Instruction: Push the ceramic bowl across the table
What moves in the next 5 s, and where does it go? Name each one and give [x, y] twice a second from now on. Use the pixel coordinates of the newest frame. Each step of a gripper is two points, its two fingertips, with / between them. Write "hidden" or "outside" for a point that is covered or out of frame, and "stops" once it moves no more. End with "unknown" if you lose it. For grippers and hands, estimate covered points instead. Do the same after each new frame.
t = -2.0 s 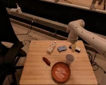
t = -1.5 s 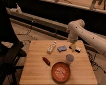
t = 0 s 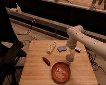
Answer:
robot's right gripper: [72, 58]/[67, 49] [71, 61]/[66, 51] [74, 60]/[69, 50] [82, 60]/[78, 49] [88, 65]/[85, 55] [83, 64]/[81, 53] [86, 65]/[83, 54] [87, 65]/[86, 60] [88, 69]/[88, 68] [84, 67]/[84, 66] [81, 68]/[81, 68]

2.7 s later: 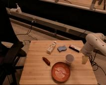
robot's right gripper: [83, 64]/[81, 54] [87, 64]/[84, 55] [88, 67]/[87, 64] [87, 68]/[87, 67] [83, 68]/[83, 68] [79, 68]/[79, 67] [76, 70]/[76, 69] [73, 70]/[73, 70] [70, 70]/[70, 70] [72, 71]/[71, 70] [76, 71]/[76, 70]

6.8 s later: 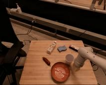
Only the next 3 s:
red-brown ceramic bowl: [60, 72] [60, 72] [60, 72] [58, 72] [55, 73] [53, 73] [52, 73]
translucent plastic cup: [69, 59] [69, 59] [68, 59] [67, 58] stops
robot's right gripper: [74, 71]/[74, 71] [73, 73]/[72, 70] [71, 73]/[70, 70] [68, 72]/[67, 70] [66, 72]/[65, 70] [64, 72]/[62, 69] [62, 71]/[61, 69]

